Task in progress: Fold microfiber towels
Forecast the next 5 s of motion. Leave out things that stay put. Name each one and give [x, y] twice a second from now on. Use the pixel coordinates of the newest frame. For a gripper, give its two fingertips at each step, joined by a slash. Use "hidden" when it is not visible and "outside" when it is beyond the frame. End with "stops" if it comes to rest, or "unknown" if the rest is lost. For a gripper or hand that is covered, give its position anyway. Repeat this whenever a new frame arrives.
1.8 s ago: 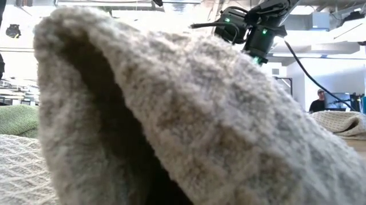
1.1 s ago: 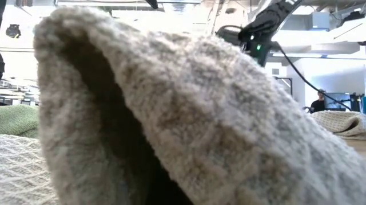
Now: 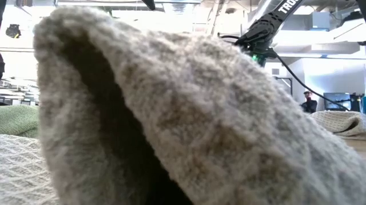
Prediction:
light blue towel: hidden hidden hidden hidden hidden [337, 102] [345, 104] [354, 107] [359, 108] hidden hidden
robot's left gripper: [153, 4]/[152, 1] [152, 4]/[150, 1] [152, 4]/[150, 1] [152, 4]/[151, 1] [151, 5]/[151, 1] [151, 3]/outside outside outside outside stops
robot's right gripper: [237, 137]/[231, 130] [235, 135]/[230, 129] [235, 134]/[235, 134] [238, 127]/[238, 127] [261, 110]/[261, 109] [326, 82]/[325, 82] outside outside outside outside outside

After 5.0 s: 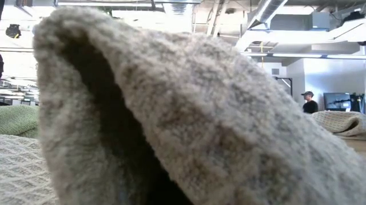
robot's right gripper: outside outside outside outside outside [320, 44]/[322, 45] [307, 74]/[308, 73] [298, 108]/[297, 106] [302, 119]/[299, 117] [306, 117]/[303, 116] [304, 118]/[300, 117]

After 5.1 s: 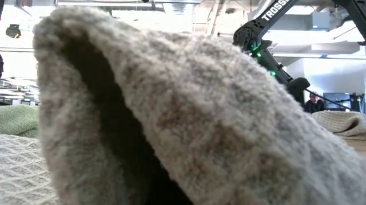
beige waffle towel: [337, 125] [338, 126] [338, 126] [338, 126] [331, 124] [314, 117] [295, 106] [293, 102] stops
robot's left gripper: outside outside outside outside outside [141, 1]/outside [179, 31]/[178, 28] [221, 42]/[223, 42] [248, 73]/[253, 74] [263, 80]/[268, 81] [260, 72]/[266, 74]
robot's right gripper: [306, 119]/[302, 118] [319, 119]/[314, 118] [313, 123]/[308, 122] [313, 122]/[312, 121] [303, 116]/[303, 116] [268, 88]/[268, 88] [272, 58]/[272, 58] [275, 51]/[275, 51] stops

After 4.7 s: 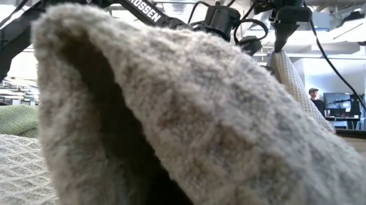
beige waffle towel: [293, 102] [293, 102] [293, 102] [293, 102] [287, 100] [281, 98] [243, 83] [220, 85] hidden hidden hidden
robot's left gripper: [261, 78]/[267, 79] [259, 74]/[265, 76] [255, 98]/[260, 100] [246, 112]/[248, 113] [243, 101]/[243, 101] [217, 63]/[217, 63] [194, 25]/[194, 25] [180, 31]/[180, 31] [180, 42]/[180, 42] stops
robot's right gripper: [277, 52]/[277, 52] [277, 52]/[277, 52] [277, 52]/[277, 52] [277, 52]/[277, 52] [278, 52]/[278, 52] [280, 52]/[280, 52] [269, 44]/[269, 44] [254, 40]/[254, 40] [247, 59]/[247, 59] [237, 69]/[237, 69] [222, 60]/[221, 62]

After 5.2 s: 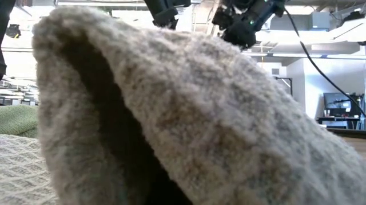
robot's left gripper: [179, 42]/[179, 42] [178, 41]/[178, 41] [177, 39]/[177, 39] [176, 40]/[176, 40] [176, 40]/[176, 40] [177, 38]/[177, 38] [178, 35]/[178, 35] [182, 25]/[182, 25] [187, 0]/[187, 0] outside outside
robot's right gripper: [212, 65]/[211, 66] [204, 57]/[200, 57] [203, 75]/[198, 74] [201, 72]/[198, 70] [193, 57]/[189, 56] [193, 59]/[188, 58] [201, 63]/[195, 64] [208, 68]/[201, 69] [211, 70]/[204, 71] [215, 72]/[208, 74] [214, 76]/[209, 77]

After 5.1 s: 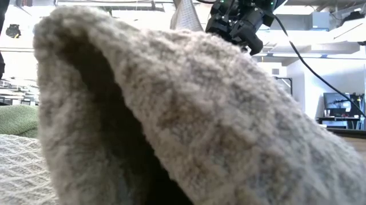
beige waffle towel: [193, 69] [192, 67] [198, 73] [203, 81] [207, 92] [214, 100] hidden hidden hidden hidden hidden
robot's left gripper: outside outside [163, 4]/[163, 4] [159, 32]/[159, 32] [170, 28]/[170, 28] [162, 36]/[162, 36] [165, 47]/[165, 47] [167, 56]/[167, 56] [156, 76]/[156, 76] [151, 92]/[151, 92] [149, 98]/[149, 98]
robot's right gripper: [213, 75]/[208, 77] [214, 76]/[214, 76] [234, 44]/[234, 44] [238, 43]/[238, 42] [238, 41]/[238, 41] [255, 71]/[255, 71] [260, 83]/[260, 83] [269, 90]/[269, 90] [271, 91]/[270, 91] [266, 90]/[266, 90] [246, 100]/[246, 100]

